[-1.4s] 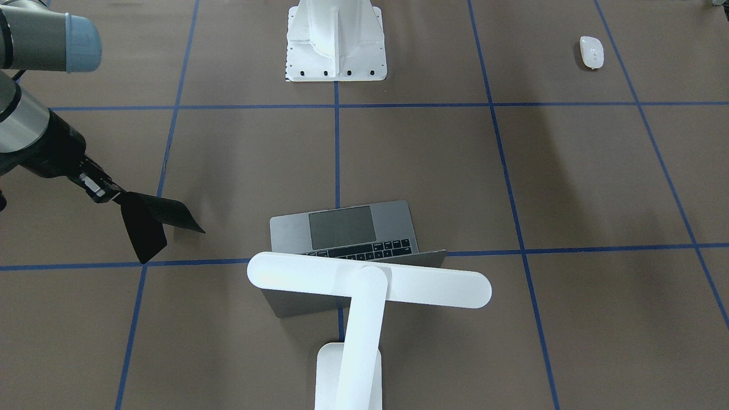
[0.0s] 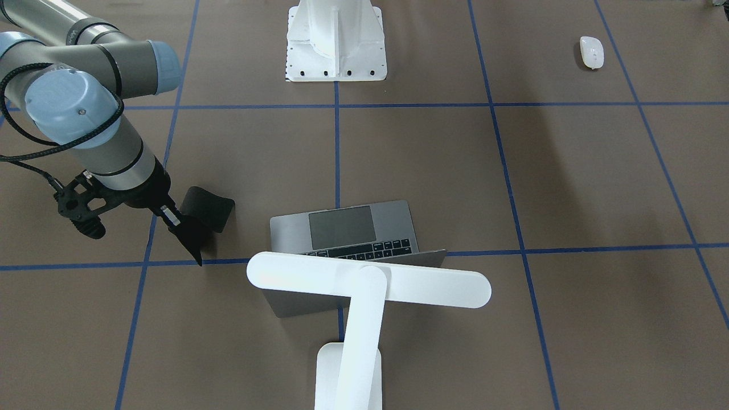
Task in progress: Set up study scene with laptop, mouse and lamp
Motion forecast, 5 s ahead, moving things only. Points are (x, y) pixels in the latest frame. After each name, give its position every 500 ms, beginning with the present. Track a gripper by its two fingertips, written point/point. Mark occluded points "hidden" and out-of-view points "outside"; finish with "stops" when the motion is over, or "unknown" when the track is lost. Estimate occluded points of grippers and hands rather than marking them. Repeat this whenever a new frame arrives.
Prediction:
black mouse pad: (200, 221) (205, 227) (210, 234) (214, 238) (215, 237) (214, 239) (215, 239) (219, 236) stops
robot's right gripper: (176, 219)/(176, 219) (186, 251)/(186, 251) (202, 263)/(202, 263) (227, 257)/(227, 257) (211, 265)/(211, 265) (186, 273)/(186, 273) (206, 268)/(206, 268) (239, 256)/(239, 256) (236, 265)/(231, 251) (223, 276)/(201, 246) (192, 264)/(151, 248)

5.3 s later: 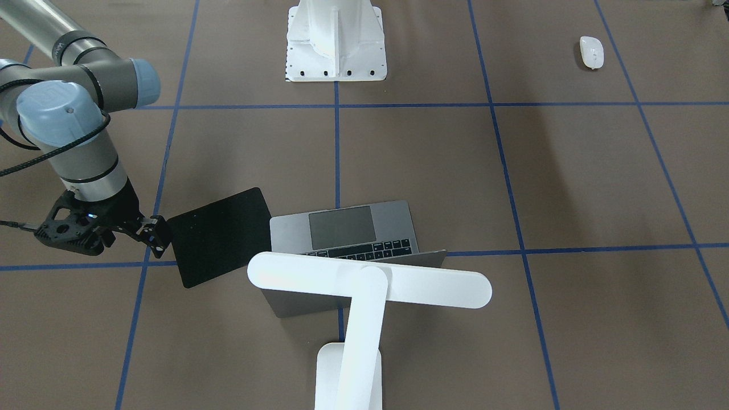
robot's left gripper: outside outside outside/(728, 123) (712, 116)/(675, 109) (669, 84)/(634, 80) (648, 67)/(613, 64) (648, 55)/(613, 51) (650, 49)/(615, 44) (649, 47)/(615, 43) (625, 50)/(592, 48) (600, 45)/(568, 44)
robot's right gripper: (160, 255)/(114, 245) (66, 243)/(10, 244) (12, 225)/outside (6, 222)/outside (5, 223)/outside outside outside outside outside stops

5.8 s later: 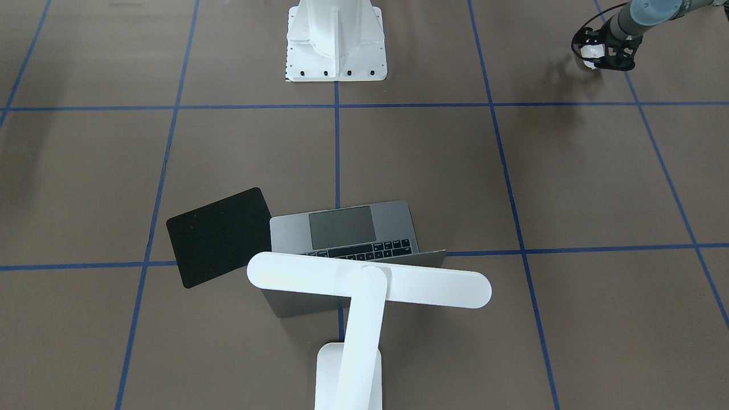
white computer mouse: (591, 52) (596, 54) (594, 52) (591, 49) (588, 46) (573, 42) (540, 56) (500, 73) (455, 92) (401, 111) hidden
robot's left gripper: (613, 50)/(581, 46) (615, 55)/(584, 50) (612, 54)/(584, 50) (605, 53)/(585, 50) (594, 44)/(575, 40) (577, 40)/(558, 36) (545, 53)/(525, 50) (513, 72)/(492, 69) (468, 90)/(446, 88) (411, 110)/(386, 108) (357, 133)/(331, 132)

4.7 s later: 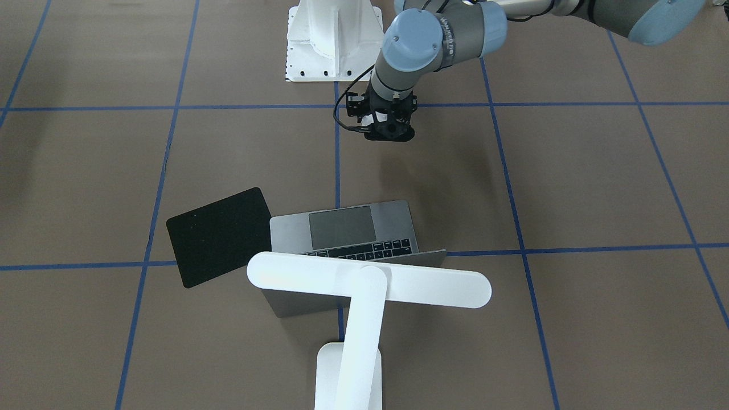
white computer mouse: (374, 120) hidden hidden hidden (243, 211) (239, 207) (235, 204) (238, 210) (241, 216) stops
robot's left gripper: (385, 121)/(360, 120) (331, 143)/(304, 143) (291, 175)/(263, 177) (262, 190)/(234, 193) (259, 211)/(230, 215) (252, 210)/(224, 213) (250, 208)/(222, 211) (255, 209)/(220, 213) (256, 208)/(216, 212) (255, 207)/(211, 211) (268, 200)/(225, 200)

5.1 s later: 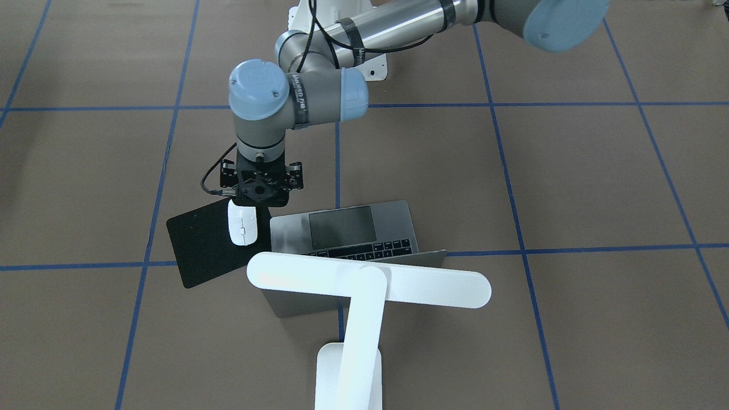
robot's left gripper: (285, 195)/(242, 194) (402, 191)/(360, 184) (565, 196)/(522, 183) (707, 181)/(661, 168) outside outside outside outside outside outside outside

